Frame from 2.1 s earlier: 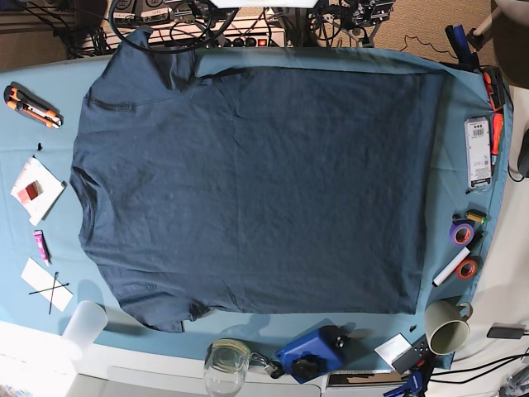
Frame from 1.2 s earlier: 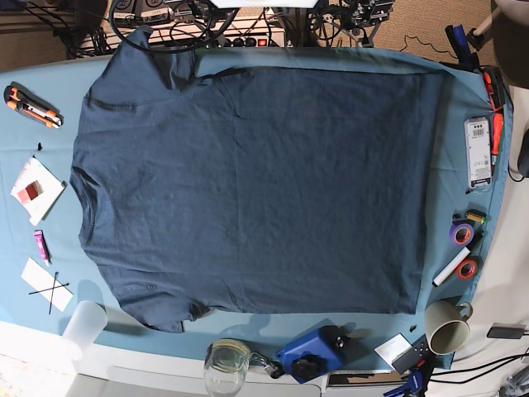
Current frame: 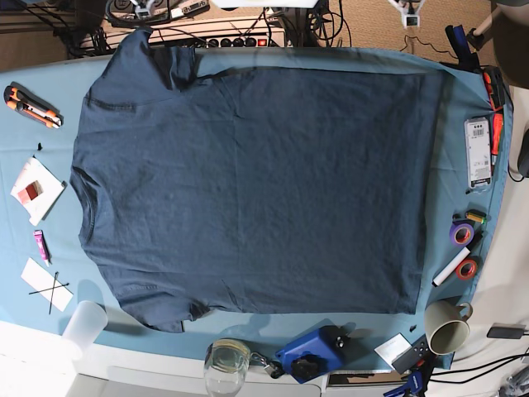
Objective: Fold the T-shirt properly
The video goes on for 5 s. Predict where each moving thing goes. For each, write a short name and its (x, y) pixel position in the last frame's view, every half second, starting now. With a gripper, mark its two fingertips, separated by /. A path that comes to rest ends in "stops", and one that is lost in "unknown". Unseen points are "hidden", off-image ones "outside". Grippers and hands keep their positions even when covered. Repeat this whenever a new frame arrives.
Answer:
robot's left gripper: (400, 5)/(400, 5) (420, 15)/(419, 15) (427, 48)/(427, 48) (428, 49)/(427, 49) (425, 49)/(424, 49) (425, 50)/(424, 50) (425, 51)/(424, 51) (426, 56)/(425, 56) (454, 95)/(445, 97) (438, 108)/(430, 110) (446, 97)/(439, 99)
robot's right gripper: outside outside outside (130, 13)/(121, 13) (157, 32)/(146, 33) (152, 32)/(141, 31) (168, 47)/(154, 47) (168, 44)/(167, 44) (168, 43)/(167, 43) stops

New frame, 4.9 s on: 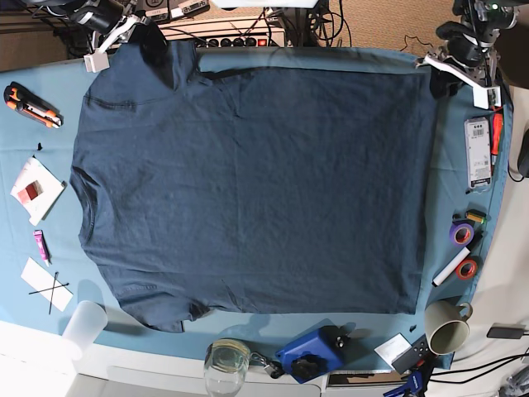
dark blue T-shirt: (246, 189) (246, 189) (246, 189) (246, 189) (246, 189) (246, 189) (246, 189) (251, 177) (257, 160) (258, 173) (258, 185)
robot's left gripper: (446, 100)/(438, 101) (429, 94)/(423, 95) (426, 102)/(426, 102) (420, 104)/(420, 104) (444, 114)/(418, 110) (434, 111)/(414, 112) (406, 97)/(404, 98) (405, 82)/(405, 82) (415, 51)/(414, 51) (430, 70)/(429, 70) (436, 118)/(436, 118)
robot's right gripper: (168, 40)/(167, 40) (168, 39)/(167, 39) (168, 39)/(167, 39) (168, 40)/(167, 40) (168, 40)/(167, 40) (168, 39)/(166, 39) (167, 40)/(166, 41) (139, 50)/(137, 50) (145, 17)/(143, 17) (136, 53)/(135, 53) (125, 97)/(123, 97)

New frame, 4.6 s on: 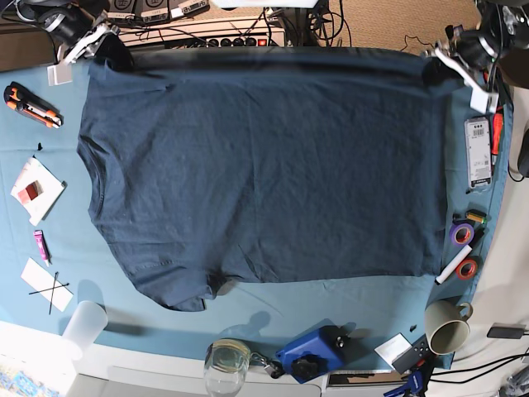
dark blue T-shirt: (258, 177) (258, 187) (258, 198) (258, 206) (259, 210) stops
robot's left gripper: (430, 83)/(430, 83) (432, 128)/(432, 128) (426, 163)/(425, 163) (419, 191)/(418, 191) (414, 209)/(413, 209) (421, 216)/(420, 216) (423, 219)/(410, 218) (438, 238)/(420, 237) (442, 222)/(425, 221) (468, 219)/(451, 219) (492, 159)/(474, 156)
robot's right gripper: (135, 60)/(133, 60) (121, 107)/(119, 107) (127, 155)/(125, 156) (129, 190)/(127, 190) (142, 198)/(140, 199) (145, 208)/(143, 208) (148, 208)/(138, 209) (138, 231)/(125, 233) (94, 226)/(83, 224) (50, 225)/(38, 224) (51, 177)/(36, 175)

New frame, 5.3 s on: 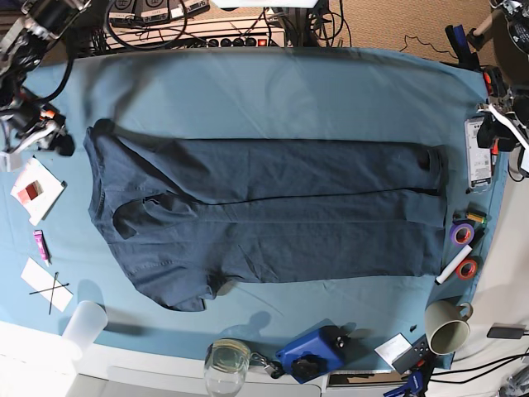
dark blue T-shirt: (260, 212) (260, 212) (260, 212) (260, 212) (260, 212) (260, 212) (260, 208) (260, 190) (260, 172) (260, 160) (263, 154)
robot's left gripper: (500, 151)/(482, 148) (500, 154)/(482, 150) (502, 161)/(484, 158) (475, 171)/(457, 168) (442, 169)/(426, 169) (433, 171)/(423, 173) (421, 160)/(420, 160) (433, 141)/(432, 141) (437, 110)/(436, 110) (439, 107)/(438, 107) (443, 99)/(442, 99)
robot's right gripper: (74, 148)/(60, 145) (103, 137)/(95, 132) (114, 148)/(107, 143) (118, 151)/(111, 146) (118, 150)/(111, 145) (117, 150)/(111, 146) (113, 151)/(112, 150) (95, 133)/(94, 132) (94, 99)/(93, 99) (94, 96)/(93, 95) (93, 102)/(92, 101)

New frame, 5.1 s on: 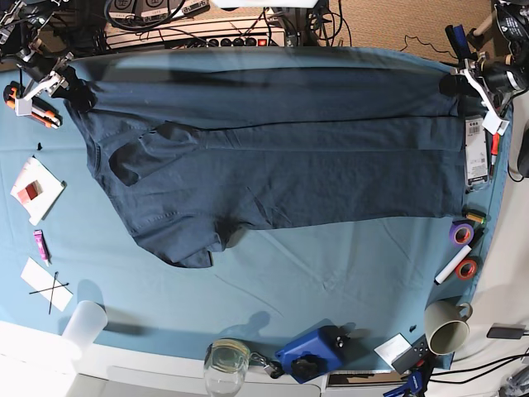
dark blue T-shirt: (264, 152) (263, 152) (263, 152) (263, 151) (263, 151) (263, 151) (263, 151) (265, 147) (267, 142) stops
robot's left gripper: (446, 95)/(445, 95) (446, 95)/(443, 95) (462, 108)/(445, 102) (472, 167)/(453, 160) (457, 173)/(438, 168) stops
robot's right gripper: (93, 102)/(93, 101) (93, 104)/(92, 103) (68, 116)/(64, 115) (47, 175)/(43, 173) (90, 254)/(81, 255) (145, 232)/(137, 234) (143, 216)/(141, 216) (129, 191)/(127, 192) (112, 183)/(111, 183) (109, 192)/(101, 195) (92, 222)/(83, 223)

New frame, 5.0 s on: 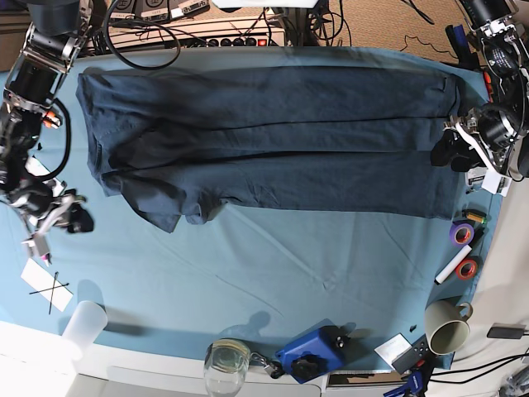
robot's left gripper: (455, 172)/(436, 167) (455, 172)/(436, 167) (461, 192)/(441, 188) (452, 204)/(433, 203) (438, 203)/(436, 202) (449, 209)/(448, 209) (460, 192)/(459, 192) stops
robot's right gripper: (92, 222)/(83, 223) (160, 196)/(151, 197) (167, 197)/(158, 198) (167, 196)/(158, 198) (162, 203)/(162, 203) (151, 230)/(150, 230) (132, 221)/(132, 221) (137, 224)/(126, 226) (165, 242)/(153, 244) (175, 217)/(164, 220) (170, 215)/(169, 215)

